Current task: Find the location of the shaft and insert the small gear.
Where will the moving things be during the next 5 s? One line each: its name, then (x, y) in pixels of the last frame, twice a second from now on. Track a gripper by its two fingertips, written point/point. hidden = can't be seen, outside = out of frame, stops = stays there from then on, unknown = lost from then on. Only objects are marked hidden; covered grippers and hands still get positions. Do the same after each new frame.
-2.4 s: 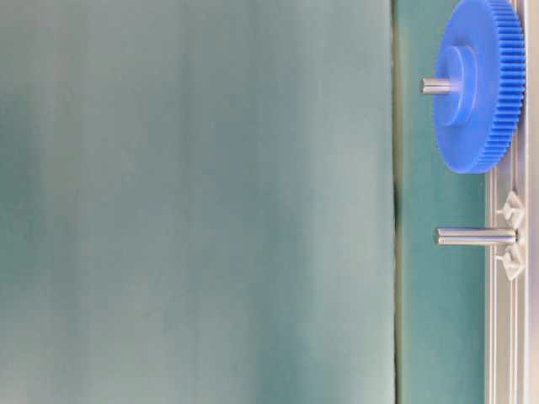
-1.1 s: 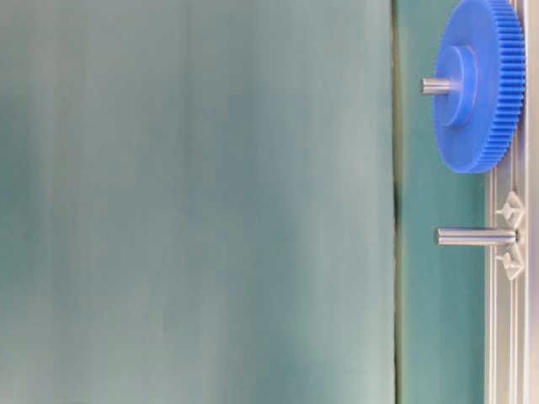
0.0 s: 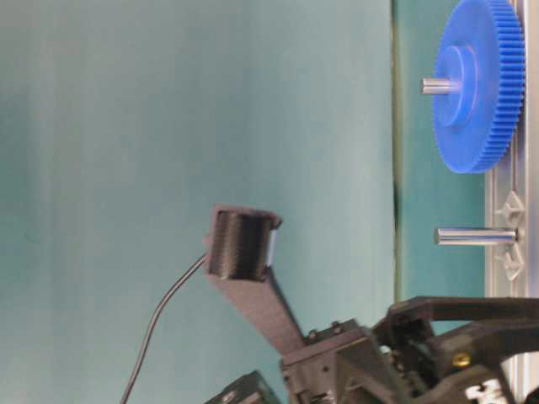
small blue gear: hidden hidden hidden hidden hidden (508, 317) (471, 283) (437, 250) (445, 239) (454, 237) (463, 237)
black robot gripper: outside outside outside outside outside (512, 332)/(492, 316) (472, 291)/(456, 281) (434, 250)/(421, 247) (442, 238)/(429, 235) (410, 237)/(398, 234) (369, 240)/(359, 234)

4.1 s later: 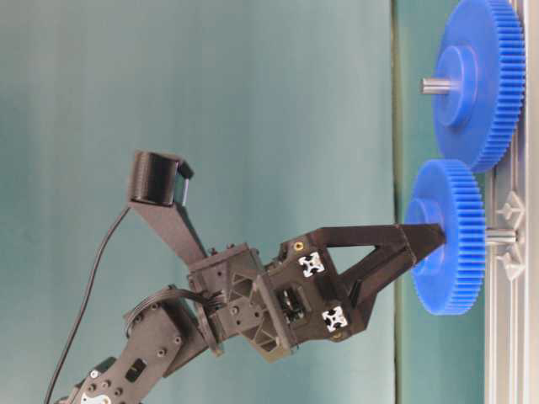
small blue gear: (446, 237) (456, 237) (465, 237) (474, 237) stops
black robot gripper: (444, 236)/(430, 233) (403, 238)/(391, 234) (361, 240)/(352, 234) (320, 242)/(313, 235) (304, 338)/(291, 311) (274, 402)/(264, 372) (253, 402)/(245, 401) outside outside outside outside

